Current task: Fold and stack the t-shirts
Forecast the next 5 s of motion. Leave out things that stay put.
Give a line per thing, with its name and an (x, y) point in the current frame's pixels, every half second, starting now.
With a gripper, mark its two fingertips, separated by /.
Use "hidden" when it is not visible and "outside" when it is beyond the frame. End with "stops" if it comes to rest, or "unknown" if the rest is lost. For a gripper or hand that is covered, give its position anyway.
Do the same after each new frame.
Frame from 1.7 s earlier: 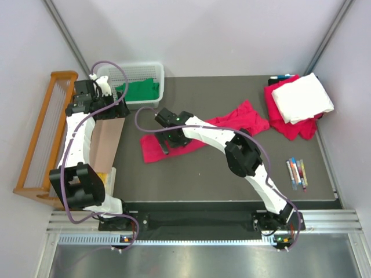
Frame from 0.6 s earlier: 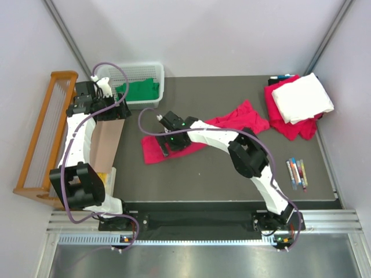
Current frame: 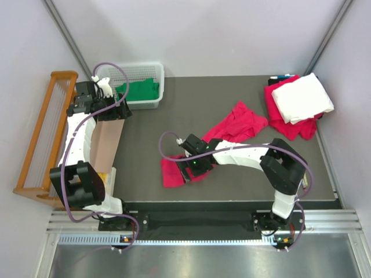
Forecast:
red t-shirt: (216, 144) (219, 145) (220, 146) (220, 147) (220, 147) (217, 149) (215, 152) stops
robot's left gripper: (115, 116)/(132, 114) (114, 116)/(131, 114) (107, 116)/(124, 114) (104, 120)/(122, 116) (105, 122)/(122, 119) (105, 122)/(123, 119) (105, 118)/(123, 115) stops
robot's right gripper: (185, 182)/(200, 174) (175, 175)/(191, 162) (172, 192)/(183, 178) (167, 187)/(176, 175) (172, 179)/(174, 177) (168, 186)/(169, 185) (173, 200)/(178, 194) (166, 200)/(175, 188) (169, 206)/(176, 194) (171, 201)/(175, 194) (173, 197)/(173, 196)

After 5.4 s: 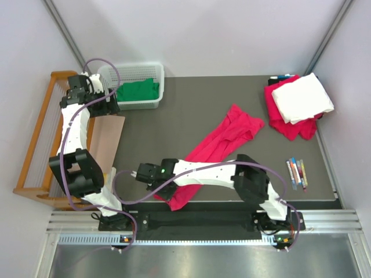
red t-shirt: (211, 156) (207, 158) (212, 153) (214, 150) (217, 148) stops
robot's left gripper: (102, 114)/(120, 111) (103, 114)/(121, 111) (105, 114)/(122, 111) (106, 114)/(123, 112) (108, 117)/(125, 115) (112, 118)/(128, 117) (126, 121)/(142, 122) (131, 122)/(147, 125) (139, 125)/(155, 130) (156, 148)/(169, 154) (170, 155)/(182, 162)
robot's right gripper: (169, 197)/(169, 197) (174, 189)/(174, 189) (192, 165)/(192, 165) (203, 158)/(203, 157) (207, 153)/(213, 151) (219, 134)/(235, 132) (193, 154)/(204, 153) (198, 155)/(206, 159) (198, 152)/(207, 157) (196, 170)/(206, 166) (196, 186)/(207, 181)

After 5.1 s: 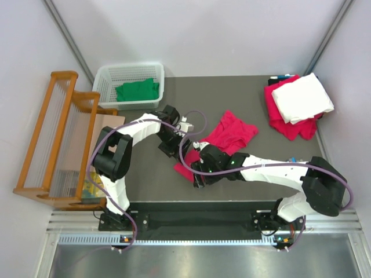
red t-shirt: (217, 148) (217, 148) (217, 148) (217, 148) (217, 148) (215, 151) (212, 154) (210, 157) (212, 154) (214, 152) (217, 151)
robot's left gripper: (171, 157)/(183, 164) (174, 162)/(185, 167) (174, 168)/(184, 172) (174, 169)/(181, 172) (175, 169)/(182, 172) (179, 169)/(179, 169) (174, 166)/(174, 166) (170, 167)/(170, 167) (195, 137)/(195, 137) (206, 130)/(206, 130) (214, 132)/(214, 132)
robot's right gripper: (195, 184)/(206, 179) (195, 185)/(204, 181) (195, 185)/(202, 182) (196, 184)/(201, 182) (198, 182)/(198, 181) (198, 181)/(198, 181) (198, 184)/(198, 184) (197, 190)/(197, 190) (215, 167)/(215, 167) (236, 153)/(236, 153) (245, 149)/(245, 149)

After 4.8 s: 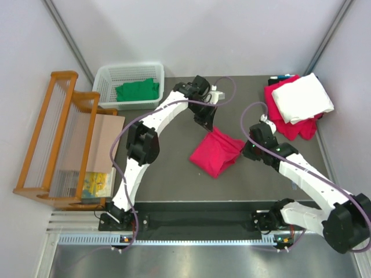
robot's left gripper: (211, 131)/(211, 131) (213, 131)/(215, 132) (197, 112)/(211, 117) (155, 101)/(171, 107) (151, 116)/(167, 121) (151, 120)/(167, 126) (149, 119)/(165, 125) (148, 119)/(164, 125) (147, 120)/(163, 126) (146, 125)/(162, 132) (145, 125)/(162, 131)
robot's right gripper: (243, 151)/(243, 151) (243, 151)/(243, 151) (240, 146)/(254, 151) (220, 138)/(234, 145) (212, 148)/(223, 158) (215, 117)/(230, 123) (201, 154)/(212, 162) (198, 140)/(209, 148) (201, 135)/(210, 145) (216, 128)/(227, 136) (235, 151)/(247, 162)

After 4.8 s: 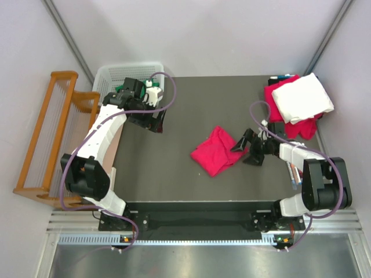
red t-shirt: (218, 151) (218, 151) (218, 151) (210, 153) (207, 150) (250, 111) (285, 81) (297, 76) (302, 81) (301, 90) (299, 91)
robot's left gripper: (145, 125)/(162, 131) (145, 125)/(162, 132) (145, 125)/(162, 132) (145, 122)/(161, 129) (143, 123)/(160, 130) (142, 124)/(159, 131) (140, 131)/(157, 137) (140, 133)/(157, 139) (142, 133)/(158, 139) stops
robot's right gripper: (231, 150)/(243, 160) (238, 149)/(249, 160) (233, 140)/(240, 150) (215, 148)/(224, 156) (217, 156)/(217, 157) (221, 105)/(221, 105) (296, 79)/(296, 80) (312, 68)/(312, 69) (307, 90)/(307, 92) (311, 86)/(319, 105) (299, 60)/(310, 77)

